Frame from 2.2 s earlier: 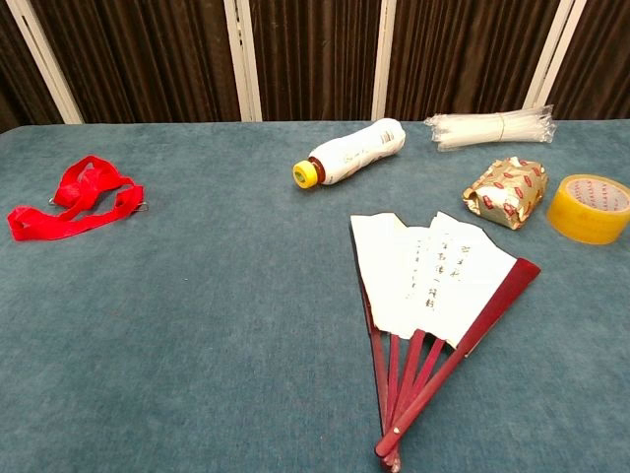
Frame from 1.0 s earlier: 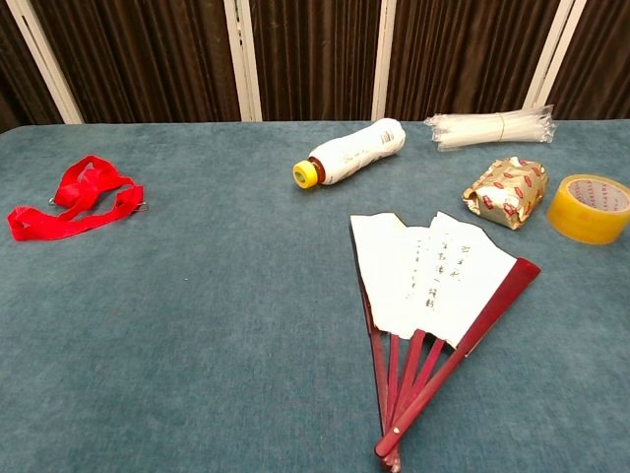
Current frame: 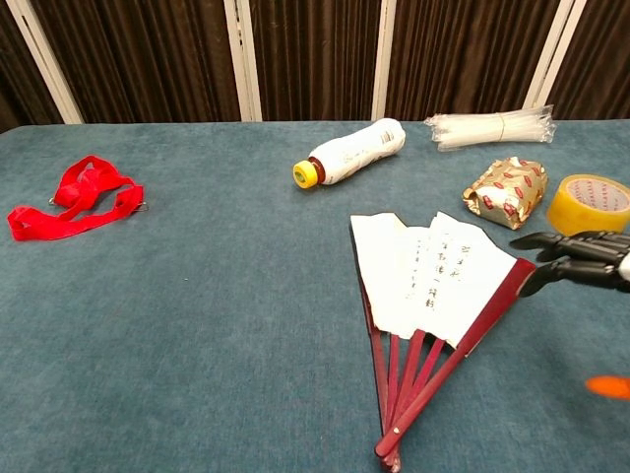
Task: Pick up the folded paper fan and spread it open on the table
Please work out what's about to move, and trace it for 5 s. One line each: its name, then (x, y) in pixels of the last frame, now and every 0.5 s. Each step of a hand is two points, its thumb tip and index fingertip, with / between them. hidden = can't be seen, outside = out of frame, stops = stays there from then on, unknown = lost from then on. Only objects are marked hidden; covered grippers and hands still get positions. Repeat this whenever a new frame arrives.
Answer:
paper folding fan with red ribs: (429, 302) (429, 302) (429, 302) (429, 302) (432, 305) (439, 310) (450, 292) (460, 227) (458, 154) (432, 115) (354, 112)
right robot hand: (587, 384)/(521, 294) (527, 400)/(476, 328) (498, 394)/(459, 334) (474, 391)/(445, 342) (456, 382)/(452, 357) (460, 373)/(469, 359) (471, 329)/(490, 320) (475, 230)/(492, 214) (457, 126)/(471, 102) (408, 63)/(427, 39) (319, 60)/(345, 37)

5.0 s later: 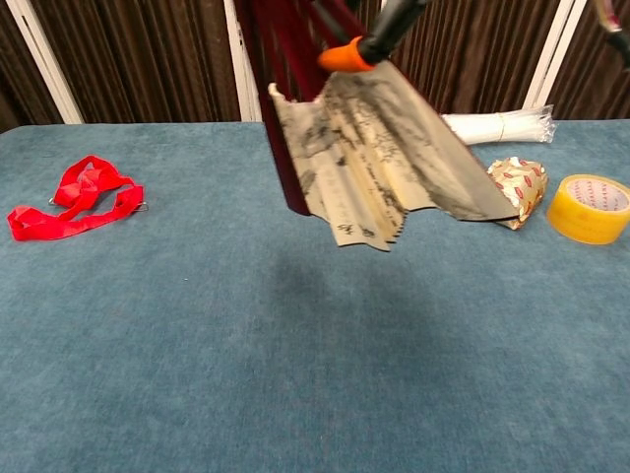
paper folding fan with red ribs: (354, 112) (279, 108) (232, 112) (217, 115) (220, 104) (221, 106) (216, 109) (208, 91) (208, 88) (227, 102) (248, 86)
left robot hand: outside outside outside (52, 216)/(93, 121) (75, 198)/(108, 117) (106, 171)/(127, 107) (135, 157)/(136, 99) (153, 150)/(137, 98) (137, 131)/(122, 87) (106, 103)/(83, 66) (97, 76)/(68, 44)
right robot hand: (319, 60)/(345, 37) (230, 56)/(256, 33) (170, 46)/(199, 26) (152, 43)/(183, 23) (153, 26)/(184, 8) (148, 24)/(180, 6) (135, 27)/(168, 9) (134, 13)/(168, 0) (186, 23)/(218, 7) (278, 47)/(306, 24) (350, 52)/(377, 31)

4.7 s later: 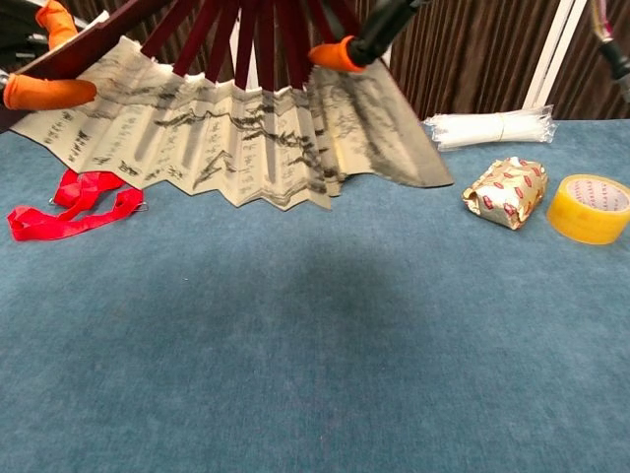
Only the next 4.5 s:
paper folding fan with red ribs: (235, 100) (257, 77) (266, 75) (283, 67) (306, 74) (324, 99) (378, 158) (416, 224) (418, 236) (418, 236)
left robot hand: (94, 91)/(67, 57) (99, 67)/(69, 35) (118, 65)/(88, 34) (137, 68)/(111, 38) (145, 81)/(123, 50) (164, 108)/(153, 77) (178, 146)/(197, 37) (109, 129)/(135, 0) outside outside
right robot hand: (309, 55)/(336, 32) (377, 50)/(405, 31) (400, 51)/(426, 32) (428, 38)/(448, 19) (454, 38)/(468, 19) (461, 69)/(475, 46) (499, 141)/(498, 101) (604, 169)/(537, 108) outside outside

